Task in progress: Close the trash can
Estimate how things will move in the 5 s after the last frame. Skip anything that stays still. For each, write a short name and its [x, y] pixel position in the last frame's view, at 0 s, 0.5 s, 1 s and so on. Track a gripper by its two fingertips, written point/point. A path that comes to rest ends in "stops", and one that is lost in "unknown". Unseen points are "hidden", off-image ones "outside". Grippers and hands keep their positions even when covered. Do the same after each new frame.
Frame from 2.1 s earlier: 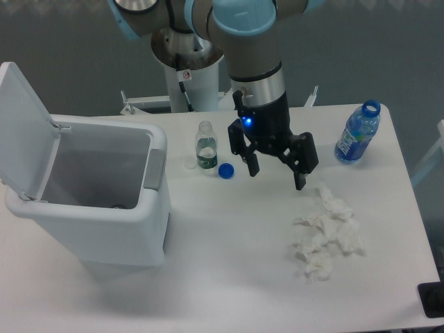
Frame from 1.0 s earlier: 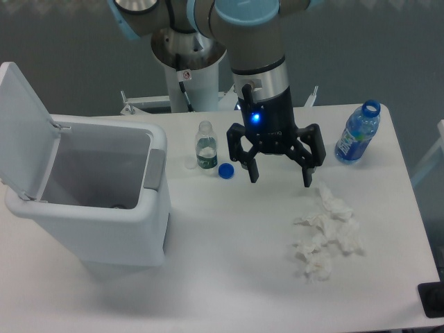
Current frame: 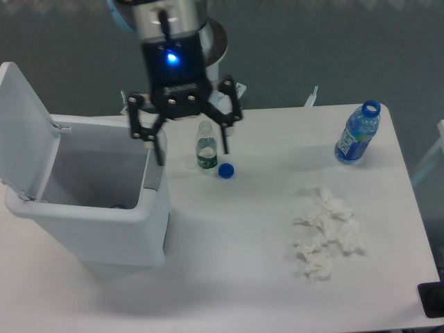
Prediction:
white trash can lid: [22, 134] [22, 134] [22, 134] [22, 134] [22, 134] [22, 134] [22, 134] [22, 134] [24, 134] [32, 134] [49, 137]
gripper: [222, 152]/[162, 163] [166, 136]/[100, 141] [99, 109]/[26, 99] [13, 84]/outside outside outside outside outside outside outside [28, 121]/outside

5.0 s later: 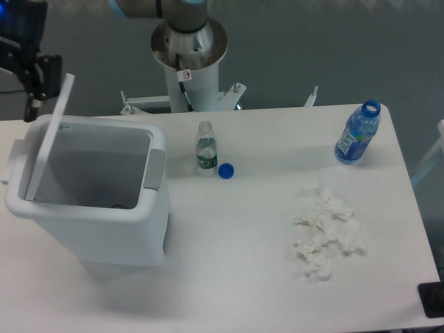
white trash can lid: [49, 137] [60, 144] [67, 148] [74, 152] [79, 156] [81, 158] [83, 161] [85, 164] stops
gripper: [28, 121]/outside [63, 129]/[7, 111] [82, 137]/[28, 121] [95, 143]/[42, 130] [114, 152]/[61, 141] [123, 155]/[71, 144] [124, 161]/[73, 150] [127, 173]/[78, 161] [131, 177]/[82, 165] stops

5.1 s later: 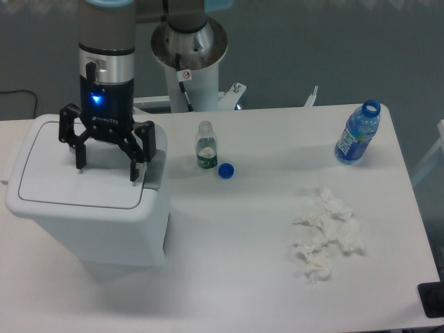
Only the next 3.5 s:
gripper: [132, 178]/[83, 167] [132, 179]/[83, 167] [134, 179]/[85, 168] [138, 165]/[86, 154] [214, 157]/[159, 154] [279, 163]/[229, 157] [340, 149]/[296, 134] [376, 139]/[333, 122]

